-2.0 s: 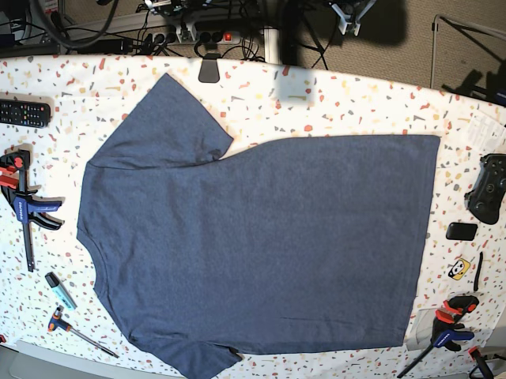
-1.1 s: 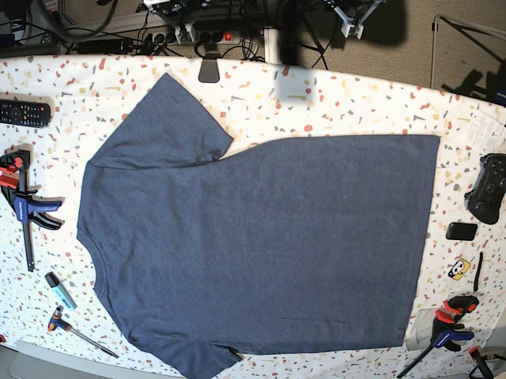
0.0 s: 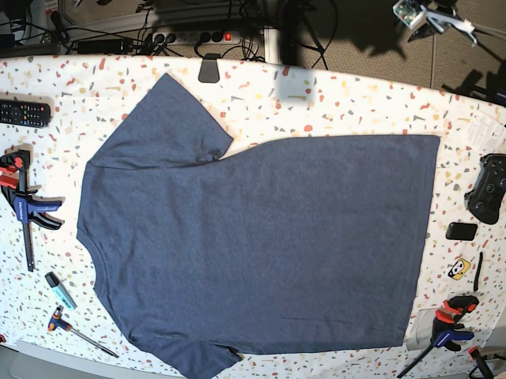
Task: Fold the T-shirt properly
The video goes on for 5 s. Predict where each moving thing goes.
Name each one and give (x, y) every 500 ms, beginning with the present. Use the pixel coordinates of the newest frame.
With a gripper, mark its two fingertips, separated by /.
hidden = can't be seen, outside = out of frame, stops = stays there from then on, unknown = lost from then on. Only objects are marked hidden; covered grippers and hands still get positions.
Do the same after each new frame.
robot's left gripper: (408, 35)/(398, 26) (413, 125)/(399, 108) (394, 147)/(386, 132) (423, 150)/(416, 134) (420, 160)/(411, 144) (416, 151)/(415, 150) (410, 150)/(410, 150) (410, 150)/(410, 150) (410, 150)/(410, 150) (410, 150)/(409, 150) (408, 156)/(408, 155)
robot's right gripper: outside (133, 35)/(122, 47) (130, 64)/(119, 76) (117, 75)/(105, 86) (115, 75)/(103, 86) (118, 77)/(106, 88) (113, 78)/(100, 95) (128, 91)/(117, 113) (133, 117)/(126, 138) (128, 128)/(127, 129) (121, 126)/(120, 127)

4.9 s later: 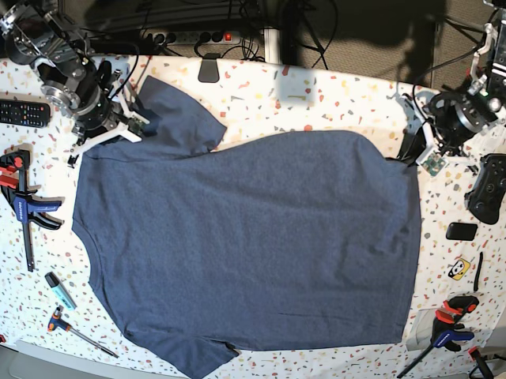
blue T-shirt: (239, 232) (241, 204) (243, 183) (240, 192) (239, 207) (239, 215) (239, 217) (240, 217) (240, 217) (240, 217) (240, 211)
robot's left gripper: (405, 159)/(404, 159) (427, 126)/(427, 125) (435, 105)/(434, 104) (440, 150)/(439, 150) (428, 174)/(427, 174) (425, 182)/(424, 182) (427, 196)/(427, 196) (447, 196)/(433, 190) (447, 195)/(432, 193) (414, 182)/(413, 182) (409, 153)/(409, 153)
robot's right gripper: (120, 136)/(120, 137) (115, 89)/(114, 90) (121, 50)/(121, 51) (119, 111)/(118, 111) (119, 150)/(118, 150) (119, 175)/(118, 175) (126, 183)/(126, 184) (126, 190)/(120, 194) (140, 194)/(134, 197) (121, 169)/(121, 169) (126, 139)/(126, 139)

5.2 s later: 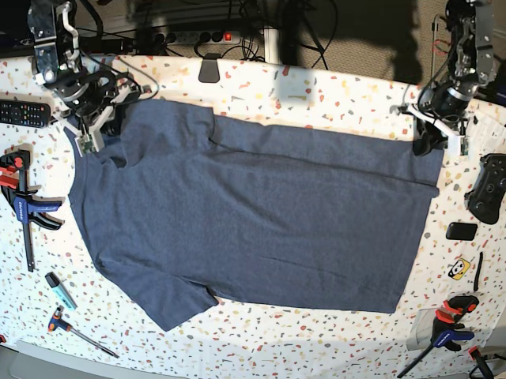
blue T-shirt: (240, 208) (240, 202) (245, 196) (251, 190) (248, 181) (244, 173) (242, 167) stops
robot's left gripper: (408, 140)/(408, 140) (407, 123)/(407, 123) (416, 159)/(416, 159) (419, 115)/(419, 115) (409, 94)/(409, 94) (417, 117)/(417, 117) (426, 178)/(418, 176) (426, 239)/(413, 238) (422, 255)/(409, 256) (413, 255)/(400, 255) (422, 248)/(408, 248)
robot's right gripper: (131, 124)/(131, 124) (135, 109)/(134, 109) (135, 109)/(134, 109) (134, 108)/(134, 108) (128, 82)/(128, 82) (100, 104)/(100, 104) (93, 146)/(93, 147) (96, 159)/(83, 164) (95, 149)/(82, 155) (94, 144)/(82, 149) (93, 137)/(80, 143)

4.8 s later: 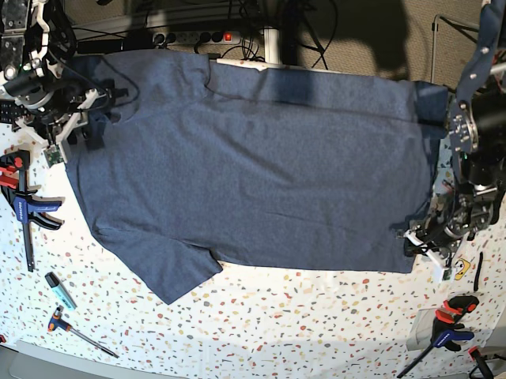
robot's left gripper: (420, 252)/(406, 252) (404, 243)/(391, 243) (396, 242)/(392, 242) (394, 243)/(393, 243) (390, 244)/(389, 243) (390, 243)/(389, 243) (390, 242)/(389, 242) (390, 242)/(389, 242) (391, 243)/(389, 243) (390, 250)/(388, 250) (409, 249)/(407, 249)
robot's right gripper: (94, 143)/(81, 148) (93, 139)/(81, 144) (94, 143)/(81, 148) (96, 183)/(83, 189) (103, 247)/(89, 250) (102, 287)/(80, 288) (112, 253)/(91, 253) (120, 244)/(100, 246) (112, 249)/(111, 249) (122, 268)/(122, 268) (110, 237)/(110, 238)

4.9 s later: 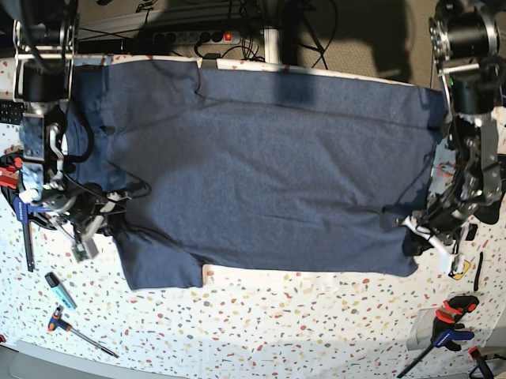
blue T-shirt: (244, 169) (243, 152) (243, 135) (243, 128) stops
robot's left gripper: (405, 253)/(404, 253) (410, 227)/(409, 226) (424, 184)/(423, 184) (425, 165)/(422, 164) (448, 186)/(431, 182) stops
robot's right gripper: (125, 239)/(124, 239) (77, 211)/(77, 211) (71, 170)/(70, 170) (87, 151)/(75, 154) (94, 195)/(73, 198) (123, 217)/(105, 221) (131, 205)/(114, 207) (129, 206)/(128, 206) (130, 226)/(130, 226) (163, 165)/(162, 166) (177, 124)/(177, 124)

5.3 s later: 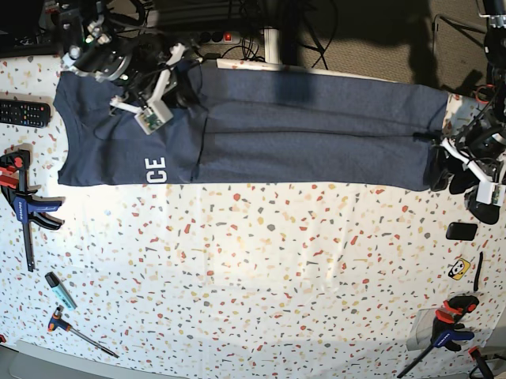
blue T-shirt: (245, 126) (245, 126) (245, 126) (245, 126) (245, 126) (245, 126) (250, 128) (258, 130) (266, 133) (249, 132) (233, 131)
robot's left gripper: (448, 189)/(431, 185) (447, 185)/(430, 181) (458, 169)/(442, 167) (453, 153)/(439, 153) (443, 152)/(429, 151) (433, 145)/(418, 143) (419, 138)/(412, 137) (433, 153)/(431, 153) (443, 169)/(441, 169) (350, 154)/(347, 153) (306, 161)/(297, 157)
robot's right gripper: (202, 105)/(201, 106) (214, 94)/(201, 107) (189, 116)/(175, 129) (168, 130)/(153, 141) (168, 130)/(154, 140) (168, 129)/(154, 140) (168, 132)/(154, 143) (167, 143)/(152, 154) stops

